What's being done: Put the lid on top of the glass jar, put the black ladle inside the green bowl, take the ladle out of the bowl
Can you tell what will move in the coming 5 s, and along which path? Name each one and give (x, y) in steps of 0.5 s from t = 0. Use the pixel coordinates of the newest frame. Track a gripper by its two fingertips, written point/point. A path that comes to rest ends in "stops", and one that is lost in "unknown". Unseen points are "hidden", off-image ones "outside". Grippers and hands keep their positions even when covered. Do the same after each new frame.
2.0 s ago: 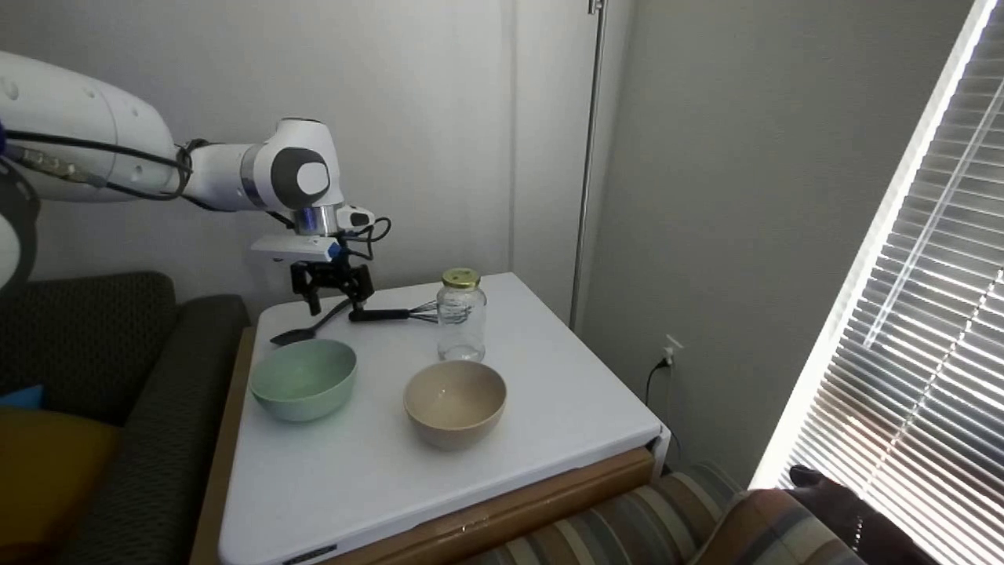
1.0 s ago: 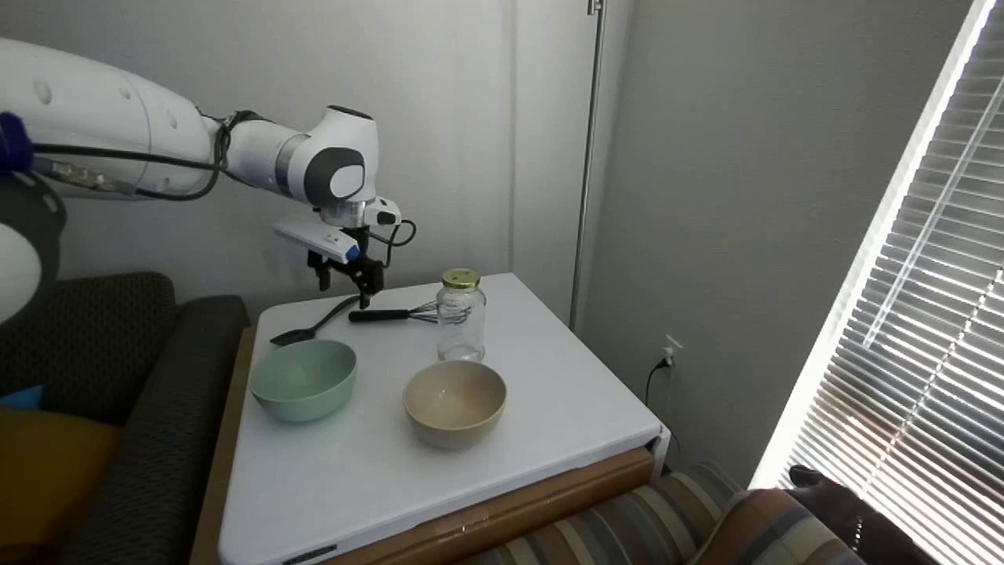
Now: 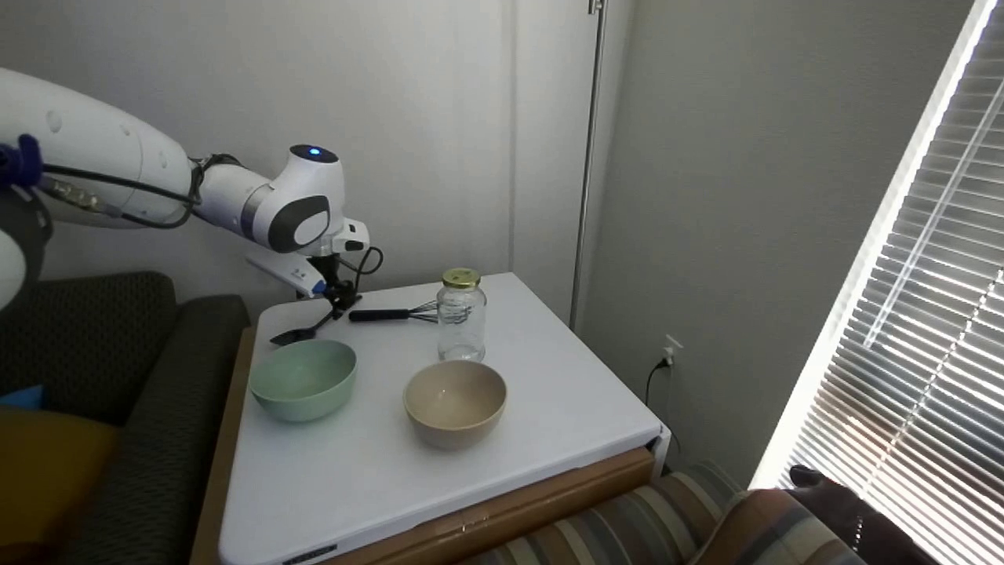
black ladle: (312, 325) (312, 325) (312, 325) (318, 326) (324, 326) (319, 322) (320, 301) (337, 269) (356, 239) (368, 238) (377, 248)
gripper: (338, 315)/(304, 297) (338, 322)/(305, 307) (344, 317)/(325, 310) (351, 317)/(327, 311) (352, 316)/(345, 314) (347, 316)/(341, 314) (341, 291)/(335, 289) (359, 254)/(352, 253) (381, 231)/(373, 230) (391, 232)/(383, 232) (400, 232)/(392, 232)

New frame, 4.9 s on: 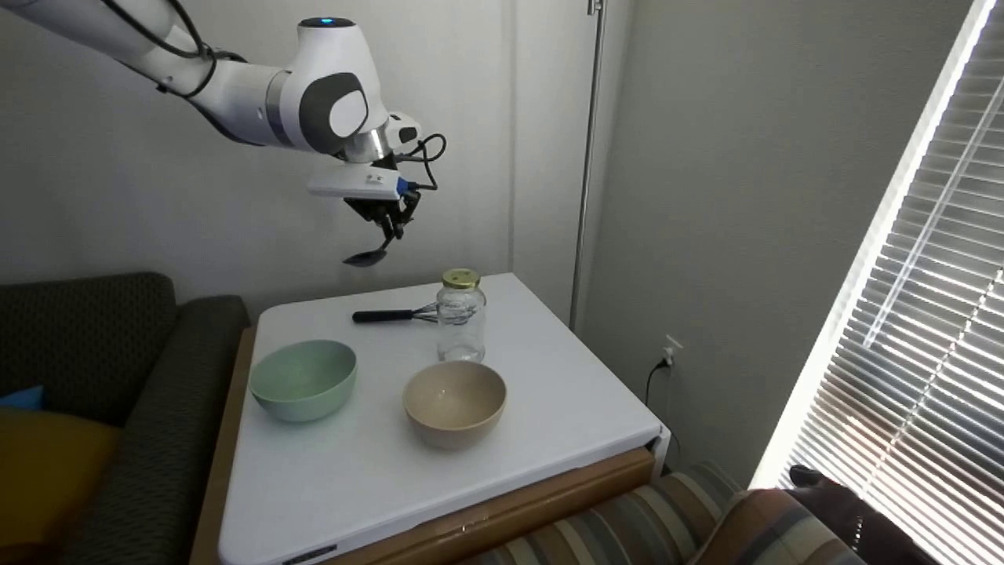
black ladle: (378, 248) (370, 250) (367, 254) (359, 266) (331, 294) (308, 321) (324, 338) (358, 336) (342, 338) (334, 334) (343, 331)
gripper: (400, 235)/(391, 234) (391, 230)/(384, 228) (391, 236)/(383, 234) (391, 244)/(384, 242) (365, 274)/(357, 272) (352, 296)/(344, 292) (362, 307)/(354, 303) (396, 304)/(389, 300) (373, 306)/(365, 303) (364, 301)/(356, 299) (376, 295)/(369, 293)

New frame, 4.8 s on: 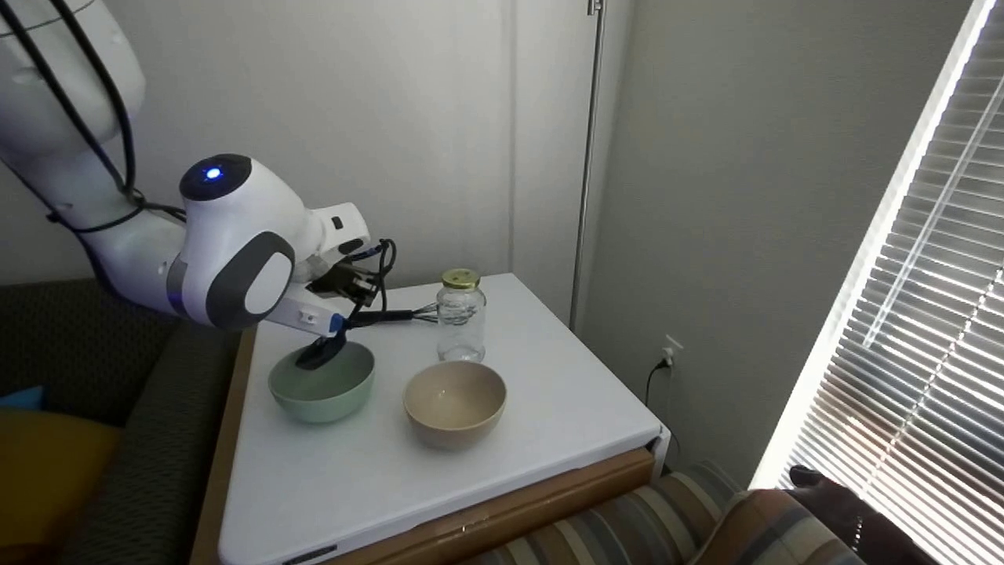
black ladle: (337, 334) (353, 327) (345, 347) (330, 369) (336, 365) (342, 362) (344, 361) stops
gripper: (368, 299)/(360, 297) (390, 290)/(382, 288) (382, 315)/(375, 312) (372, 336)/(364, 332) (366, 334)/(350, 325) (379, 322)/(341, 304) (391, 308)/(349, 290) (391, 285)/(346, 273) (390, 282)/(347, 271) (396, 297)/(355, 286) (395, 304)/(370, 297)

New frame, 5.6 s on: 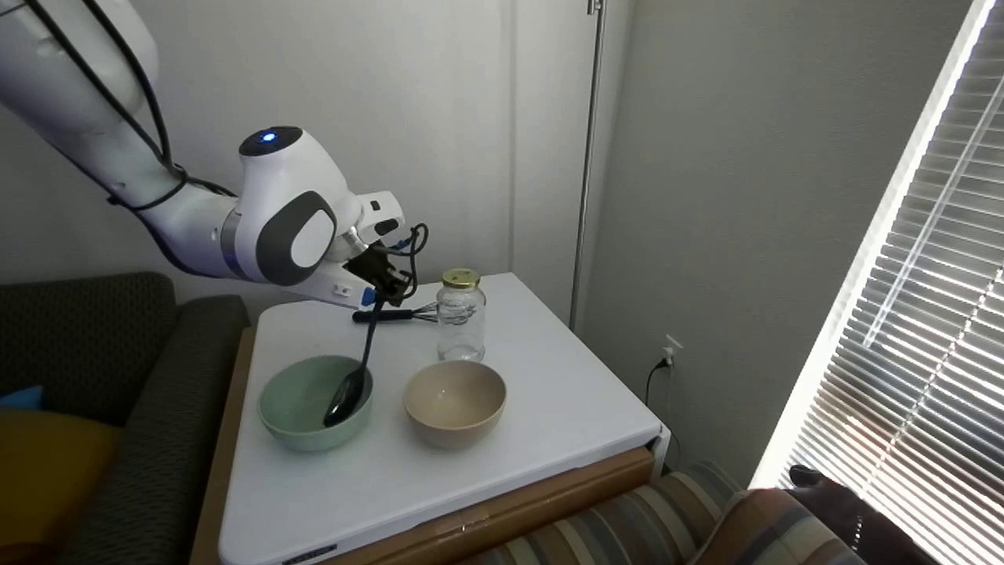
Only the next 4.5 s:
black ladle: (359, 369) (367, 364) (362, 349) (343, 318) (307, 289) (316, 302) (340, 336) (326, 348) (319, 357) (315, 364)
green bowl: (315, 402) (342, 417) stops
gripper: (398, 300)/(396, 300) (405, 294)/(403, 294) (402, 284)/(400, 284) (381, 251)/(379, 251) (346, 222)/(344, 221) (370, 229)/(368, 228) (390, 277)/(389, 276) (373, 283)/(368, 279) (382, 297)/(357, 284) (391, 268)/(355, 253)

